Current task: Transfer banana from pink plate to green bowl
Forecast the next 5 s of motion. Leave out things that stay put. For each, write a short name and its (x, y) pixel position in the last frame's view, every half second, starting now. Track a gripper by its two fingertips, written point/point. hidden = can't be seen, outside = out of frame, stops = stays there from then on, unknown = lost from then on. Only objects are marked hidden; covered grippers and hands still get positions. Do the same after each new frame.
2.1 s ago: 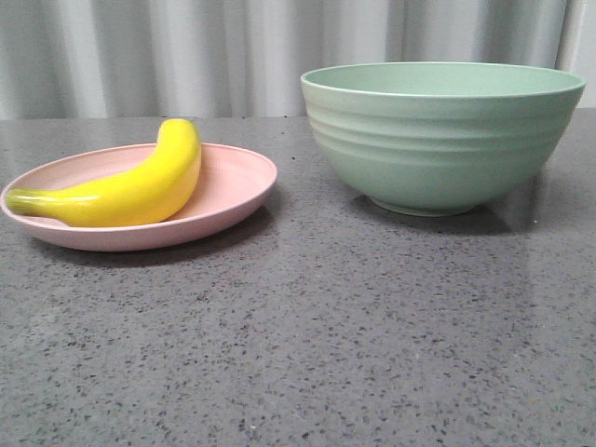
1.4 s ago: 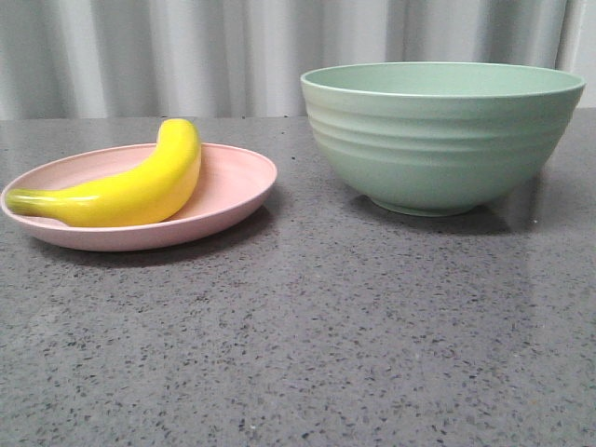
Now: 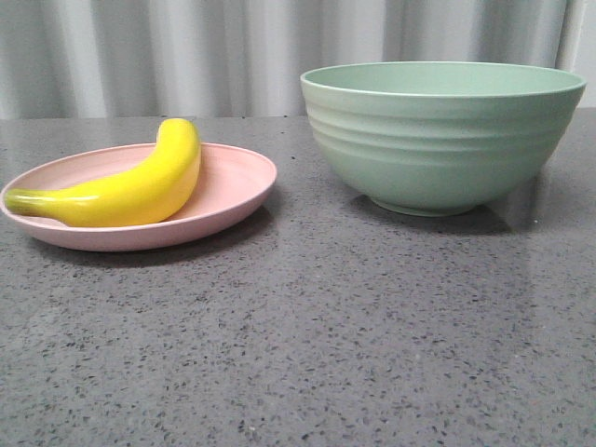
yellow banana: (128, 188) (128, 188) (128, 188) (128, 188) (128, 188) (128, 188) (128, 188) (128, 188) (127, 188) (116, 168) (101, 69)
black robot gripper: outside outside outside outside outside outside outside (147, 175)/(81, 176) (154, 206)/(88, 197) (149, 181)/(95, 169) (133, 78)/(78, 64)

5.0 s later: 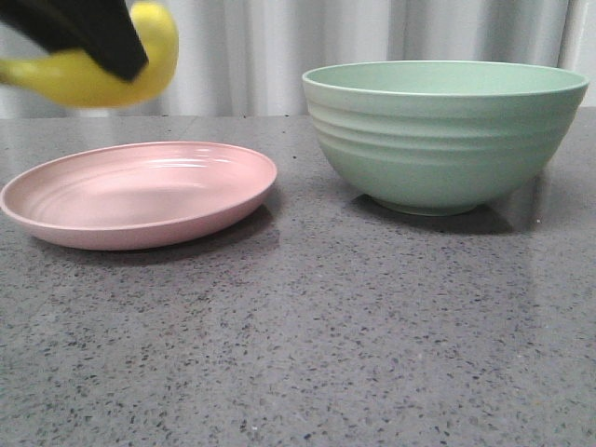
yellow banana: (101, 69) (166, 26) (236, 46) (264, 69) (282, 92) (300, 115) (368, 43) (443, 45) (482, 94) (501, 116) (500, 117)
black robot gripper: (133, 78)/(78, 64) (146, 44)/(123, 28) (166, 74)/(152, 48) (187, 60)/(173, 39) (208, 34)/(191, 22) (229, 8)/(209, 6) outside outside outside outside outside

